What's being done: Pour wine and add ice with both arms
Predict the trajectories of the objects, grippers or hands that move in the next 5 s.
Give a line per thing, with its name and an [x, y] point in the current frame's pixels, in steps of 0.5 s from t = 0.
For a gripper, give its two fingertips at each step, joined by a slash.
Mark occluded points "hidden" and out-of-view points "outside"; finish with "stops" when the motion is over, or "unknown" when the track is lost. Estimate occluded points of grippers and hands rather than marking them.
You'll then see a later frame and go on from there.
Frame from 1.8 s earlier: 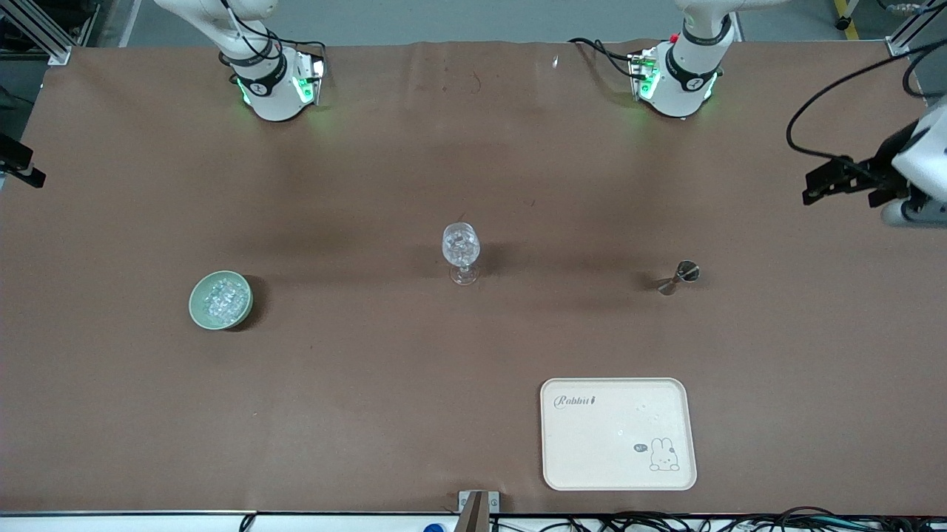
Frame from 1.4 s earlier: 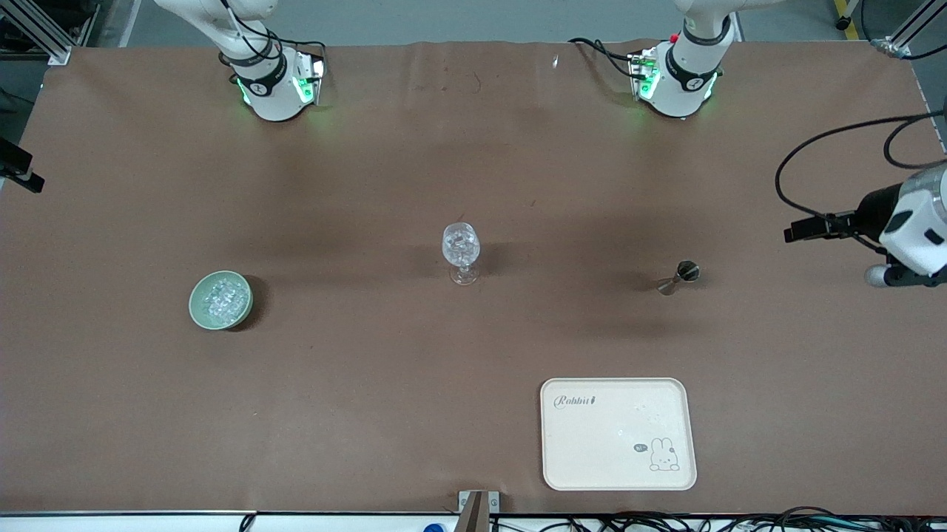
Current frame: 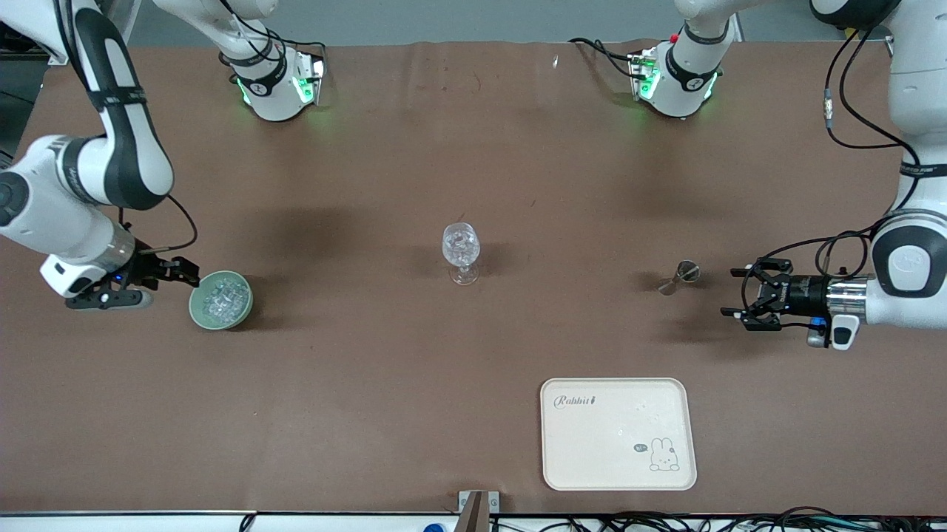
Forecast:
steel jigger: [679, 278] [679, 278] [679, 278] [679, 278] [679, 278] [678, 279] [677, 281] [667, 286] [640, 292] [589, 283] [544, 267]
clear ice cube: [226, 300] [226, 300] [226, 300] [226, 300] [226, 300] [226, 300] [207, 298] [153, 279] [104, 224] [91, 202] [89, 206]
robot's left gripper: [723, 310]/[732, 274] [700, 310]/[705, 275] [686, 303]/[691, 272] [677, 297]/[682, 270] [672, 292]/[677, 268] [670, 286]/[675, 266] [668, 284]/[670, 276] [664, 292]/[665, 284] [634, 300]/[635, 290] [584, 298]/[585, 287] [540, 276]/[542, 266]
robot's right gripper: [154, 286]/[194, 283] [189, 303]/[221, 301] [201, 306]/[227, 305] [205, 305]/[227, 304] [207, 304]/[227, 303] [210, 304]/[227, 303] [205, 303]/[218, 302] [140, 283]/[157, 283] [95, 218]/[115, 218] [68, 191]/[89, 191] [83, 205]/[103, 205]

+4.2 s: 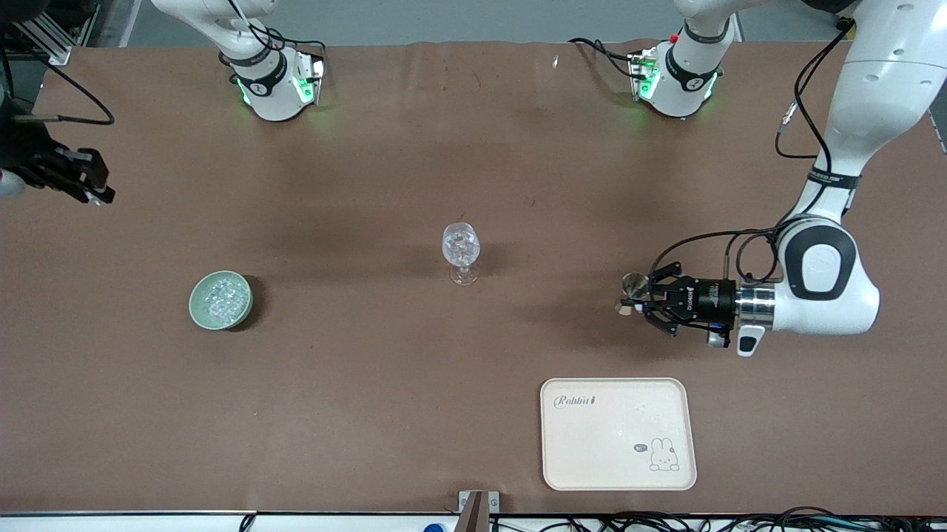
steel jigger: [630, 294] [568, 278] [533, 262] [506, 247] [487, 235] [482, 234] [481, 236] [484, 237] [489, 239] stops
robot's left gripper: [621, 301]/[622, 291] [561, 291]/[562, 281] [533, 272]/[535, 262] [509, 259]/[511, 248] [498, 246]/[499, 236] [496, 247]/[497, 237] stops

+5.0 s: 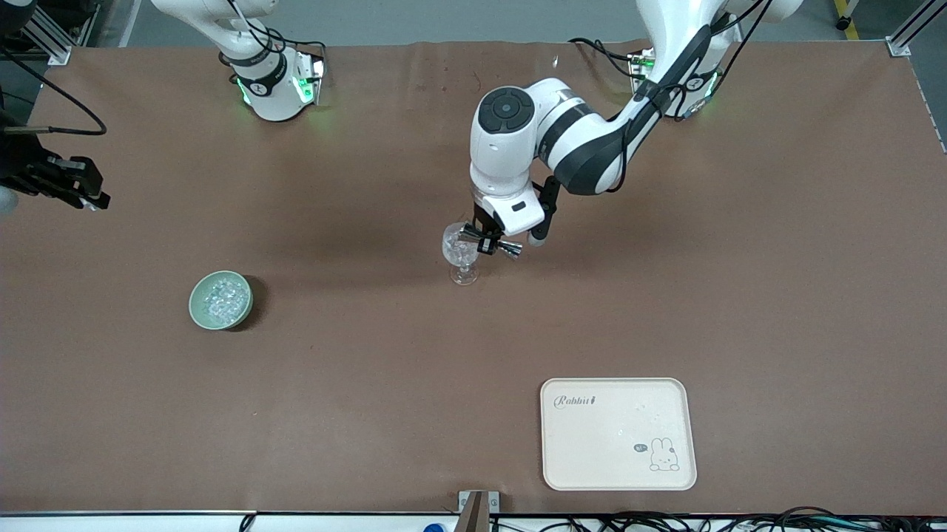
steel jigger: [493, 241] [485, 237] [512, 283] [612, 376] [648, 408] [648, 423] stops
clear ice cube: [92, 208] [99, 207] [163, 208] [316, 239] [436, 247] hidden hidden hidden hidden [462, 239] [462, 239]
robot's left gripper: [490, 248]/[493, 240] [484, 243]/[486, 234] [525, 289]/[524, 278] [608, 380]/[604, 368] [644, 419]/[638, 408] [644, 431]/[638, 421] [641, 439]/[636, 429] [639, 437]/[634, 428] [641, 438]/[634, 426] [649, 447]/[634, 420] [696, 428]/[689, 384]
robot's right gripper: [85, 204]/[105, 204] [89, 204]/[110, 204] [151, 205]/[171, 205] [308, 236]/[326, 239] [415, 247]/[431, 250] [440, 230]/[456, 232] [455, 231]/[470, 233] [443, 234]/[473, 236] [418, 244]/[464, 250] [281, 279]/[331, 292] [140, 277]/[192, 291]

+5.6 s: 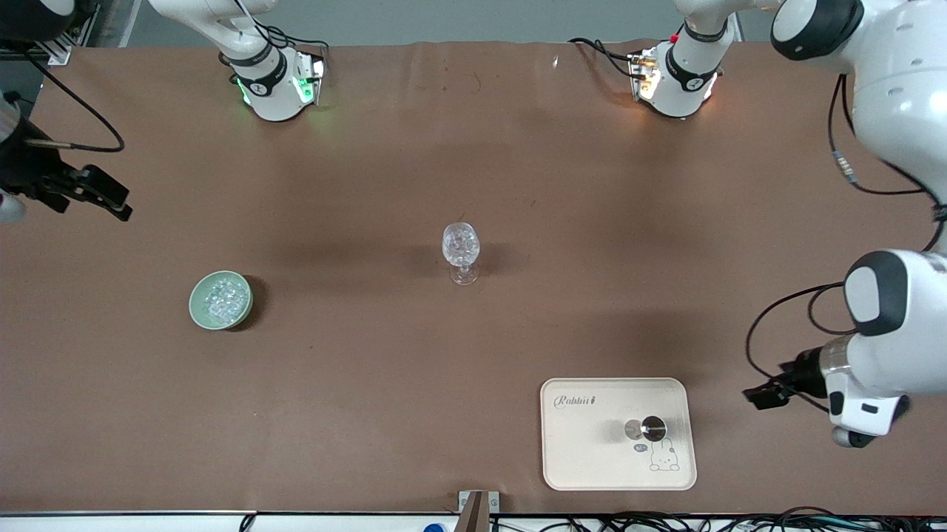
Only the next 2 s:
robot's left gripper: [748, 395]/[780, 370] [835, 342]/[894, 327] [851, 251]/[924, 246] [822, 183]/[886, 178] [796, 162]/[860, 159]
robot's right gripper: [68, 209]/[126, 217] [1, 189]/[68, 196] [21, 194]/[87, 196] [28, 199]/[94, 199] [31, 208]/[96, 207]

